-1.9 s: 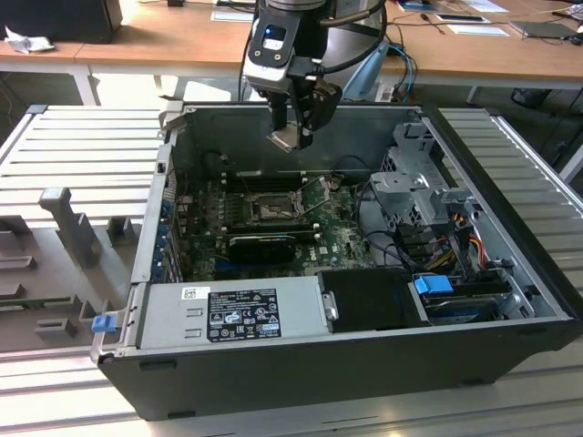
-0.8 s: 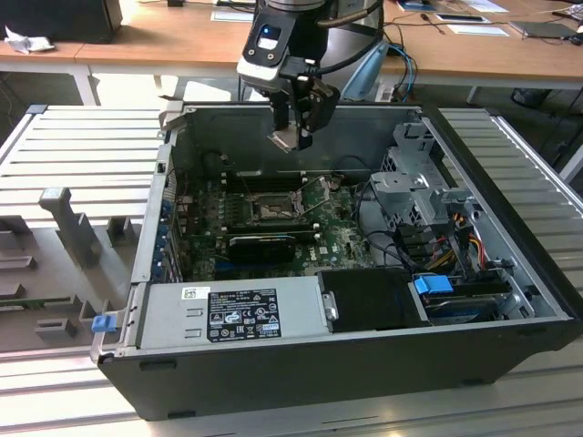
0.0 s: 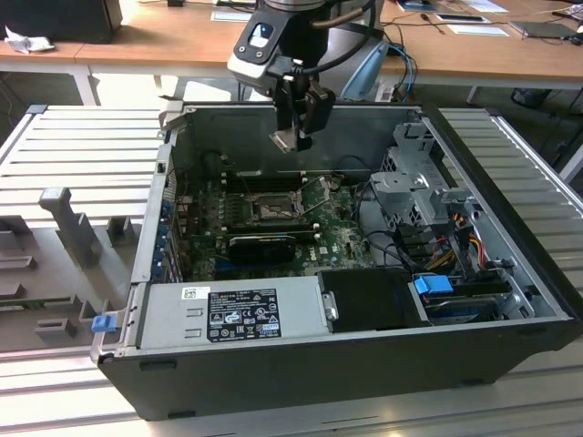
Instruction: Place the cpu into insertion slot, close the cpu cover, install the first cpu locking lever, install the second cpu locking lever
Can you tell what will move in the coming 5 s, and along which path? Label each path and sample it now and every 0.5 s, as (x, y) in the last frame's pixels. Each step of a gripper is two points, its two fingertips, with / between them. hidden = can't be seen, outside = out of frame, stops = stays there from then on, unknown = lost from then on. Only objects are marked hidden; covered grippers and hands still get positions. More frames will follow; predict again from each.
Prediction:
silver cpu chip: (291, 139) (291, 140) (291, 141) (292, 142) (292, 143) (293, 144) (293, 147) (293, 151) (293, 154) (292, 158) (292, 162)
gripper: (302, 150)/(285, 133) (301, 151)/(287, 133) (301, 152)/(288, 134) (300, 153)/(289, 134) (299, 154)/(290, 135) (299, 155)/(292, 136) (298, 157)/(293, 138) (297, 163)/(292, 144) (297, 167)/(292, 148) (296, 170)/(291, 151) (296, 174)/(291, 155)

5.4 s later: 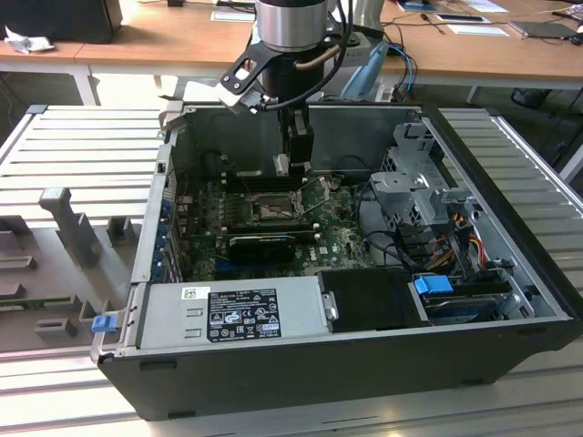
silver cpu chip: (291, 164) (291, 167) (291, 169) (291, 169) (291, 169) (291, 173) (290, 175) stops
gripper: (296, 177)/(291, 158) (295, 180)/(290, 161) (295, 181)/(291, 162) (295, 181)/(291, 162) (294, 182)/(291, 162) (294, 184)/(291, 164) (293, 188)/(290, 168) stops

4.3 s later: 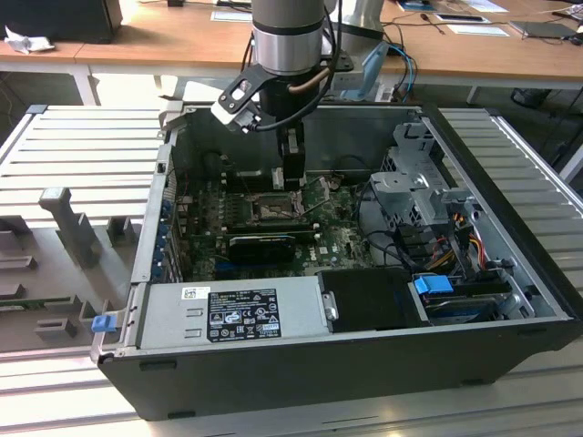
silver cpu chip: (289, 178) (288, 178) (288, 179) (287, 181) (287, 184) (286, 188) (285, 190) (284, 192) (282, 192) (280, 193) (278, 195)
gripper: (291, 190)/(289, 171) (291, 191)/(289, 172) (290, 192)/(288, 172) (290, 193)/(288, 174) (289, 196)/(287, 177) (288, 201)/(285, 181) (287, 203)/(284, 184) (286, 204)/(284, 185) (285, 203)/(283, 184) (282, 205)/(279, 186) (280, 207)/(277, 189)

